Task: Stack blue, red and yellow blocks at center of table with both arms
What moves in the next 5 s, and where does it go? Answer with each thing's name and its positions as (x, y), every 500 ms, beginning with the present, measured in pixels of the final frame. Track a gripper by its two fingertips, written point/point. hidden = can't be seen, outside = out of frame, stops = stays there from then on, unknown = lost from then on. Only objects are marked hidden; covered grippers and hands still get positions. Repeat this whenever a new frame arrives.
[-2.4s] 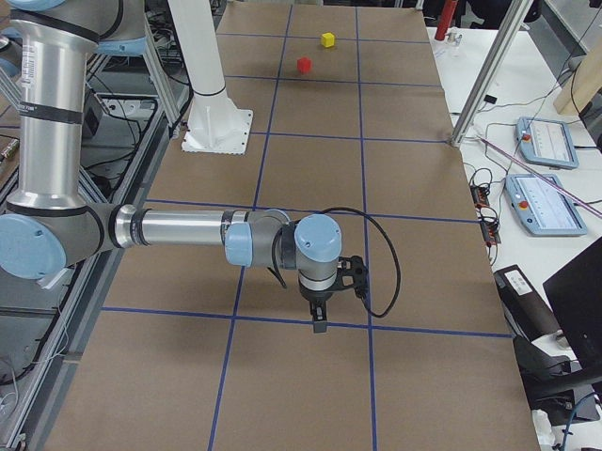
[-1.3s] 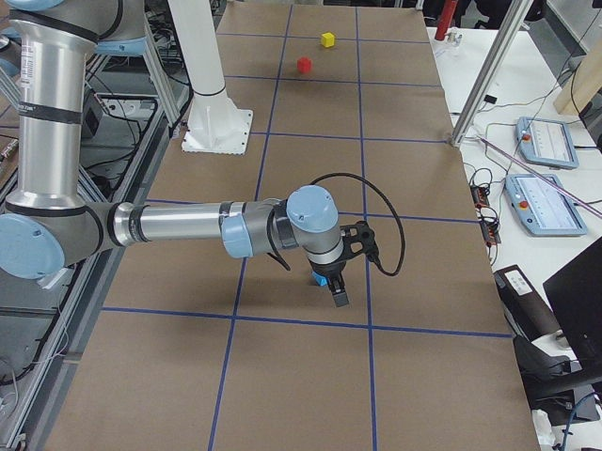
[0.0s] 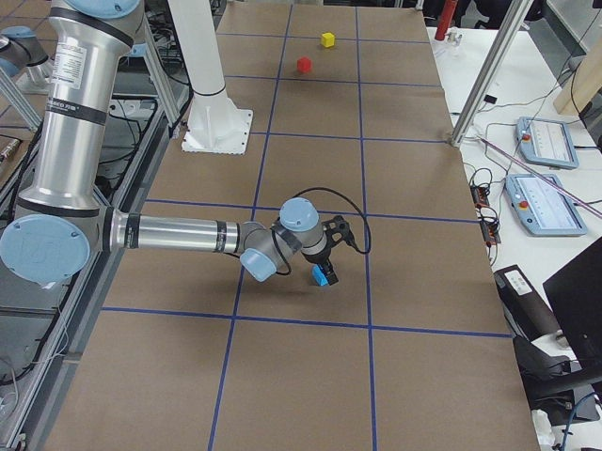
blue block: (321, 275) (322, 275) (323, 275) (328, 262) (341, 219) (354, 175) (352, 146) (342, 132) (336, 132) stops
robot's left gripper: outside outside outside outside outside outside outside outside outside outside outside/(348, 3)
robot's right gripper: (321, 256)/(334, 280) (311, 264)/(324, 287) (313, 264)/(325, 286) (320, 263)/(329, 277) (342, 236)/(348, 249) (363, 175)/(365, 187) (347, 135)/(347, 145) (335, 127)/(334, 135) (333, 128)/(332, 138) (348, 118)/(347, 133) (389, 129)/(392, 148)

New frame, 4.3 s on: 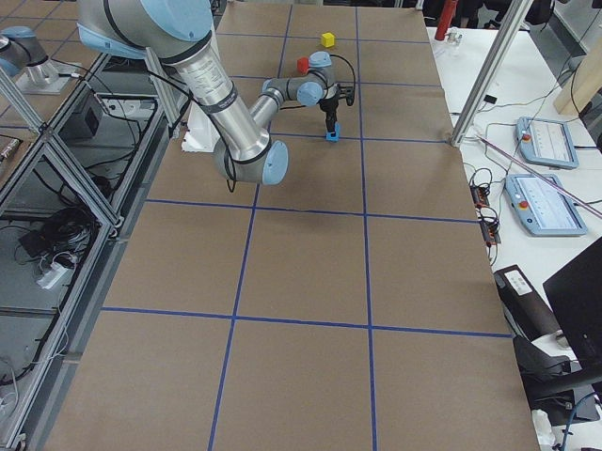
red block: (304, 65) (304, 65) (304, 65) (304, 65) (304, 65) (304, 65) (304, 65) (314, 72) (327, 80) (336, 90) (337, 103)
robot's left gripper: outside outside (348, 16)/(339, 24) (325, 41)/(314, 48) (314, 54)/(302, 61) (310, 59)/(298, 65) (308, 63)/(298, 68) (309, 68)/(302, 71) (328, 72)/(324, 77) (341, 97)/(340, 104) (344, 113)/(343, 120)
robot's right gripper: (337, 122)/(336, 136) (376, 119)/(376, 135) (402, 158)/(410, 180) (397, 208)/(410, 235) (392, 217)/(406, 246) (392, 219)/(405, 247) (392, 220)/(405, 248) (390, 224)/(403, 252) (381, 239)/(392, 268) (374, 247)/(384, 277) (374, 247)/(384, 277)

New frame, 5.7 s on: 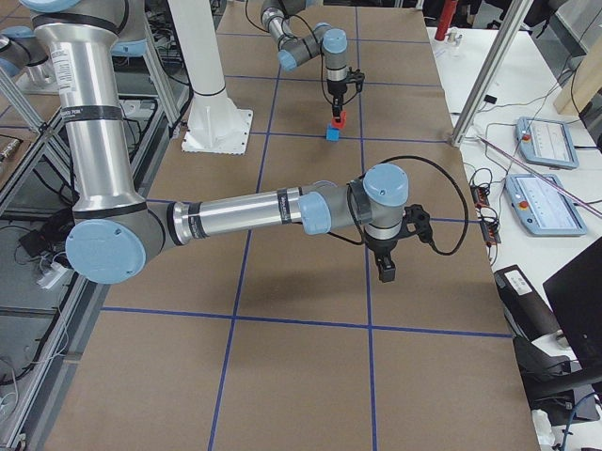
robot's left gripper: (338, 117)/(336, 125) (333, 119)/(332, 126) (333, 119)/(332, 126) (333, 119)/(332, 126) (334, 119)/(332, 126) (334, 117)/(333, 127) (341, 99)/(337, 110) (346, 48)/(338, 57) (336, 20)/(332, 28) (336, 21)/(331, 30) (328, 25)/(321, 31)

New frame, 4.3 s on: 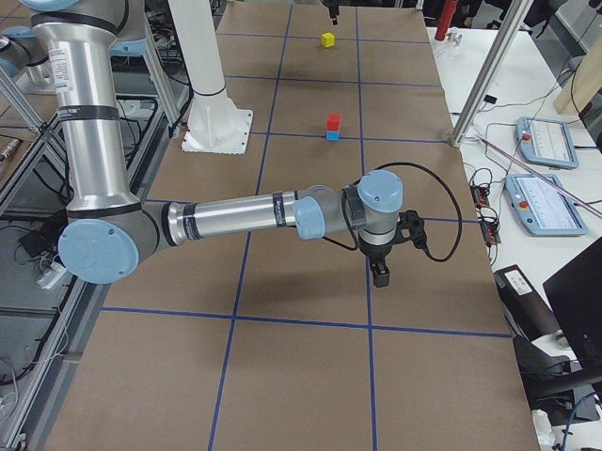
yellow block: (327, 39) (327, 39) (327, 39) (327, 39) (327, 39) (327, 39) (330, 40) (339, 40) (347, 40) (348, 55) (345, 78)
robot's left gripper: (336, 19)/(334, 27) (331, 25)/(323, 32) (329, 24)/(322, 31) (332, 26)/(321, 33) (333, 29)/(321, 36) (333, 35)/(320, 41) (332, 38)/(320, 44) (331, 42)/(323, 45) (344, 44)/(340, 46) (360, 48)/(360, 50) (349, 77)/(350, 82)

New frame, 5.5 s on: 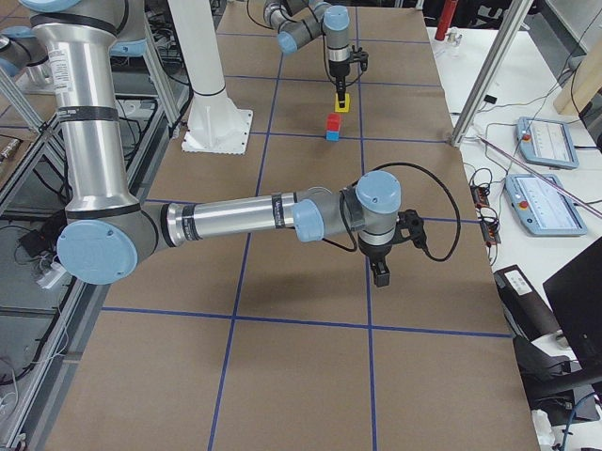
robot's left gripper: (342, 101)/(342, 109) (338, 108)/(337, 116) (336, 109)/(336, 116) (336, 109)/(335, 117) (336, 109)/(334, 117) (337, 109)/(334, 117) (336, 110)/(333, 117) (335, 105)/(330, 117) (338, 70)/(331, 81) (357, 12)/(349, 21) outside
robot's right gripper: (369, 251)/(379, 281) (369, 251)/(379, 281) (369, 250)/(379, 281) (369, 250)/(379, 281) (369, 251)/(379, 281) (370, 251)/(379, 281) (369, 251)/(379, 281) (369, 251)/(379, 282) (369, 252)/(378, 282) (361, 260)/(371, 290) (360, 262)/(370, 292)

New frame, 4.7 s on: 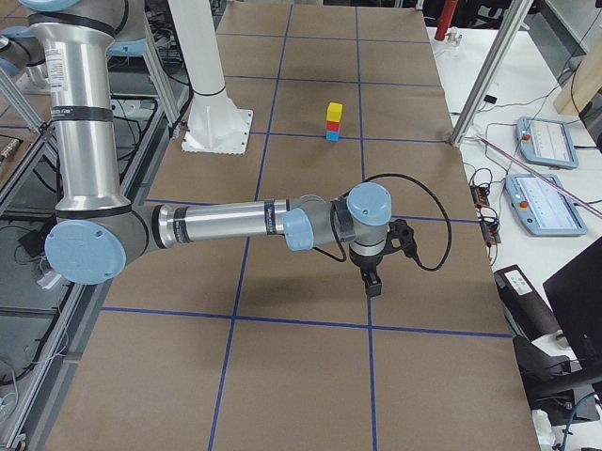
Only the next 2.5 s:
robot's left gripper: outside/(353, 1) outside outside outside stops
robot's right gripper: (360, 261)/(370, 292) (360, 262)/(371, 292) (361, 261)/(371, 292) (355, 267)/(363, 299) (347, 271)/(353, 303) (331, 282)/(335, 315)

